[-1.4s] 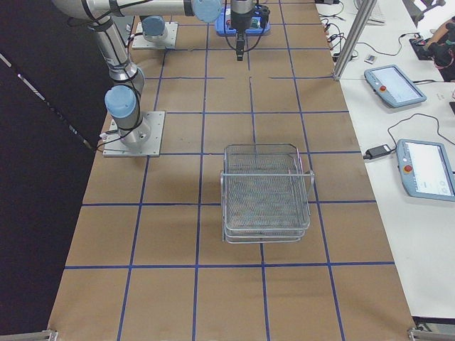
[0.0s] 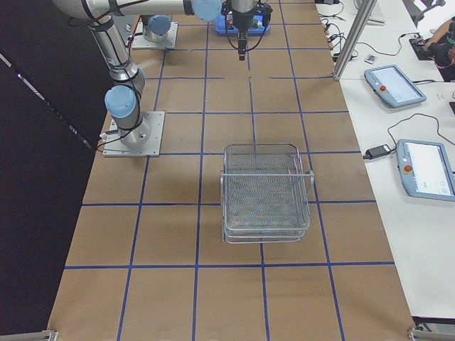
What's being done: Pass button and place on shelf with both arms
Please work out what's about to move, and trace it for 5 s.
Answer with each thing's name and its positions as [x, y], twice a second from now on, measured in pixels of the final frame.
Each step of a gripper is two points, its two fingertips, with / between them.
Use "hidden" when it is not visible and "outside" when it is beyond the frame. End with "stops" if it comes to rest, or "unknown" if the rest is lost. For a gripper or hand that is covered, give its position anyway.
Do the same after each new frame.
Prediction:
robot's left gripper: [239, 19]/[226, 21] [238, 22]/[225, 24] [236, 23]/[226, 24] [236, 23]/[226, 24] [235, 21]/[230, 22] [245, 8]/[240, 8] [246, 11]/[240, 11] [242, 19]/[236, 20] [239, 23]/[232, 24] [236, 26]/[230, 26] [237, 27]/[230, 28]
robot's right gripper: [243, 45]/[242, 60] [244, 44]/[243, 59] [244, 43]/[242, 57] [243, 42]/[242, 56] [244, 43]/[243, 57] [253, 50]/[251, 65] [255, 79]/[254, 97] [254, 80]/[252, 101] [252, 61]/[249, 84] [248, 49]/[246, 72] [240, 33]/[238, 56]

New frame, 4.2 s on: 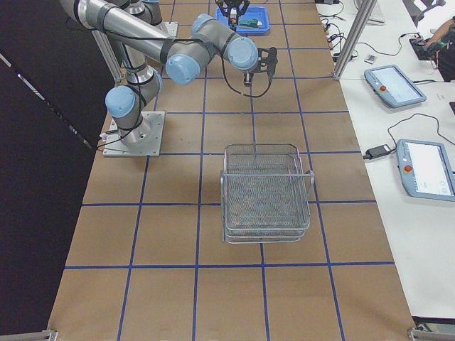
red and black push button: [233, 21] [233, 26] [232, 29] hidden hidden hidden hidden hidden hidden [247, 67] [254, 83]
robot's left gripper: [237, 24]/[231, 25] [236, 27]/[229, 27] [237, 28]/[231, 29] [237, 28]/[231, 29] [237, 28]/[231, 28] [237, 28]/[231, 28] [238, 28]/[231, 28] [241, 26]/[228, 27] [244, 20]/[227, 22] [247, 4]/[230, 6] outside
robot's right gripper: [252, 55]/[250, 78] [245, 45]/[243, 68] [237, 31]/[235, 53] [237, 25]/[235, 47] [234, 18]/[233, 40] [234, 19]/[233, 37] [234, 23]/[234, 33] [234, 23]/[234, 33] [237, 32]/[237, 42] [245, 54]/[247, 63] [255, 74]/[259, 81]

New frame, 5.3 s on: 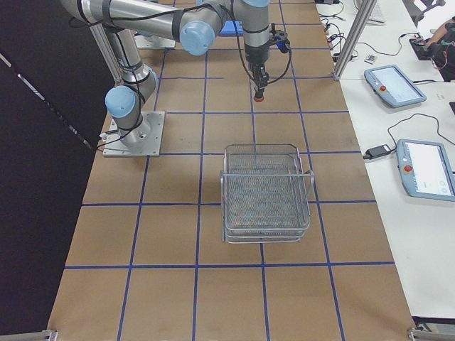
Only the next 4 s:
red and black push button: [259, 95] [259, 118] [260, 141] [259, 156] [256, 163] stops
robot's right gripper: [258, 85]/[261, 92] [258, 112]/[262, 120] [261, 131]/[265, 139] [258, 150]/[262, 158] [255, 155]/[259, 164] [253, 149]/[260, 167] [251, 133]/[259, 152] [255, 82]/[260, 99] [252, 46]/[253, 61]

